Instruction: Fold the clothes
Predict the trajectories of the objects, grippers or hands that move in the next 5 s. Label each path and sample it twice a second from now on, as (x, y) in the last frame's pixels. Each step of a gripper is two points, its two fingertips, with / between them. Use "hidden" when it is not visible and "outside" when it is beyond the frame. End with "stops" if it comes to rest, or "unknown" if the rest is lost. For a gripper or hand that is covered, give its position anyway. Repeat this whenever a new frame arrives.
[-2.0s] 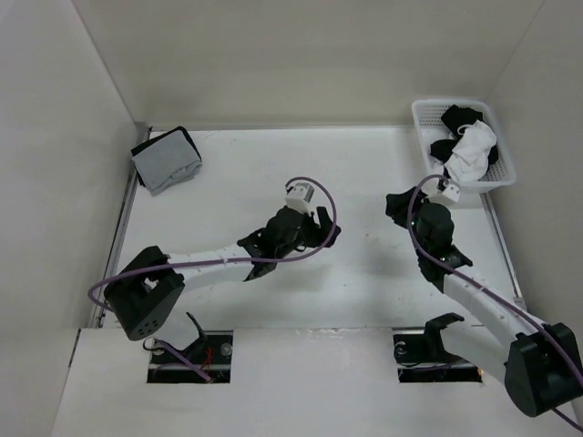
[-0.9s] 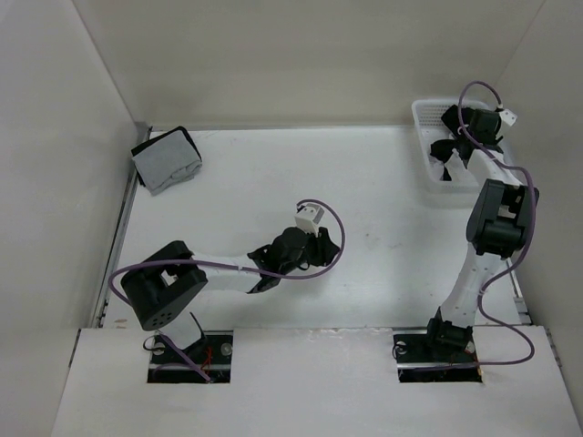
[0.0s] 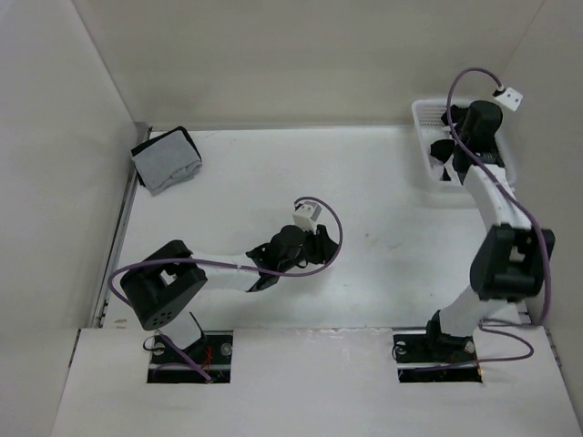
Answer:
white tank top: (471, 153) (369, 174) (344, 259) (343, 263) (343, 261) (329, 258) (314, 254) (297, 247) (297, 241) (298, 234) (298, 229)
robot's left gripper: (330, 243)/(338, 245) (281, 216)/(289, 215) (256, 218)/(264, 215) (295, 228)/(308, 228) (285, 263)/(299, 265) (281, 271)/(298, 275) (287, 264)/(290, 265) (236, 181)/(237, 181) (158, 167)/(159, 167) (213, 152)/(215, 150) (241, 153)/(250, 148)
robot's right gripper: (467, 123)/(467, 123) (425, 100)/(425, 100) (351, 209)/(351, 209) (358, 204)/(359, 204) (345, 290)/(353, 291) (351, 317)/(364, 317) (354, 323)/(354, 323) (356, 237)/(356, 237) (388, 215)/(388, 215) (363, 144)/(363, 144) (351, 150)/(356, 153)

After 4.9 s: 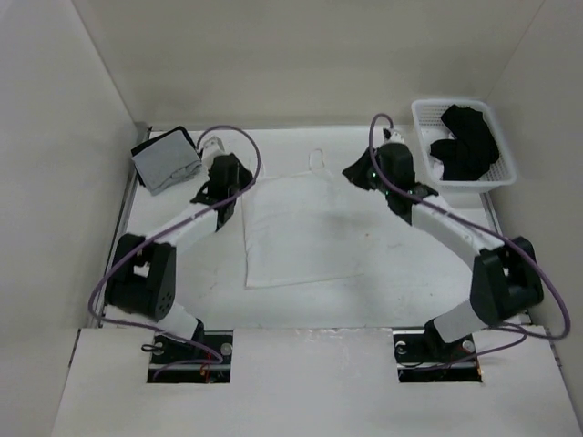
white tank top: (298, 229) (298, 229) (298, 229) (298, 229) (298, 229) (295, 229) (293, 229) (293, 229) (296, 227) (298, 223) (298, 216)
robot's left gripper: (243, 177)/(250, 173) (236, 258)/(248, 252) (235, 284)/(248, 276) (238, 282)/(250, 275) (245, 280)/(249, 278) (236, 278)/(238, 277) (236, 280)/(237, 278) (235, 279)/(237, 278) (232, 247)/(233, 246) (238, 177)/(239, 176) (233, 173)/(239, 167)
robot's right gripper: (344, 172)/(344, 172) (347, 250)/(348, 250) (359, 255)/(366, 257) (363, 258)/(371, 262) (364, 265)/(371, 268) (361, 267)/(368, 271) (354, 271)/(359, 273) (353, 276)/(353, 276) (354, 264)/(354, 264) (364, 185)/(364, 185) (352, 171)/(357, 175)

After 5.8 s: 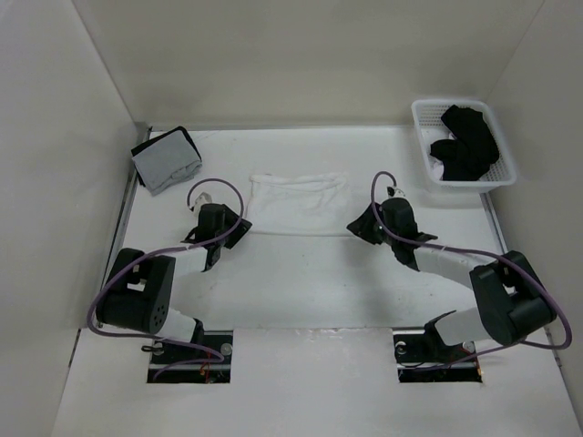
white tank top: (299, 205) (299, 205) (299, 205) (299, 205) (298, 215) (298, 229) (295, 276) (297, 249) (297, 238) stops
robot's left gripper: (242, 231)/(250, 224) (244, 228)/(247, 225) (244, 227)/(246, 225) (244, 227)/(246, 225) (245, 227)/(246, 225) (233, 203)/(234, 202) (229, 228)/(231, 226) (236, 215)/(238, 213) (242, 191)/(244, 190) (236, 217)/(237, 215) (231, 242)/(233, 239)
robot's right gripper: (348, 226)/(352, 228) (350, 230)/(357, 235) (349, 229)/(353, 232) (352, 231)/(356, 235) (352, 232)/(352, 232) (363, 220)/(363, 220) (362, 247)/(362, 247) (357, 211)/(357, 211) (353, 198)/(353, 198) (351, 238)/(351, 238) (350, 264)/(351, 264)

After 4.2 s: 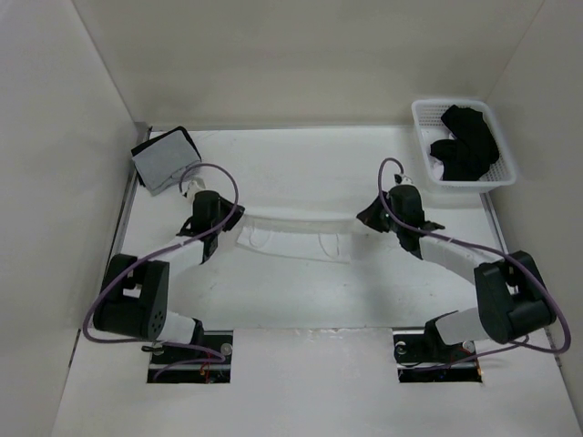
white tank top: (297, 238) (296, 241) (295, 244) (294, 245) (296, 245) (311, 250) (299, 250) (292, 247) stops
robot's left gripper: (241, 208)/(242, 207) (235, 227)/(237, 226) (224, 247)/(228, 242) (251, 237)/(256, 234) (237, 249)/(241, 245) (246, 253)/(252, 248) (243, 249)/(249, 245) (234, 240)/(239, 235) (258, 248)/(264, 245) stops
robot's right gripper: (357, 215)/(357, 215) (347, 252)/(347, 252) (348, 263)/(356, 266) (344, 253)/(352, 256) (347, 253)/(347, 253) (364, 243)/(364, 243) (307, 230)/(307, 230) (264, 244)/(273, 242) (281, 252)/(283, 252) (283, 236)/(284, 236) (286, 211)/(288, 211)

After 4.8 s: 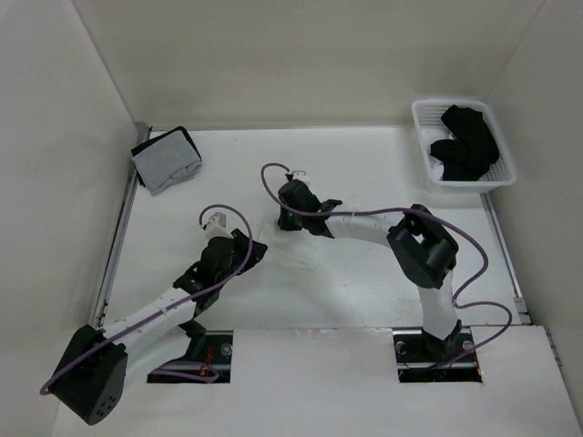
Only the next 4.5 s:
robot's left gripper: (259, 249)/(265, 245) (267, 242)/(273, 239) (265, 246)/(271, 243) (264, 240)/(269, 237) (265, 230)/(268, 228) (264, 228)/(267, 225) (267, 247)/(271, 245) (255, 249)/(262, 245) (227, 244)/(244, 236) (221, 250)/(239, 241)
robot's right gripper: (281, 222)/(282, 222) (285, 227)/(285, 227) (284, 224)/(284, 224) (296, 222)/(296, 222) (305, 257)/(305, 257) (306, 260)/(308, 260) (312, 236)/(312, 236) (308, 226)/(312, 227) (345, 197)/(357, 200) (364, 207)/(376, 212)

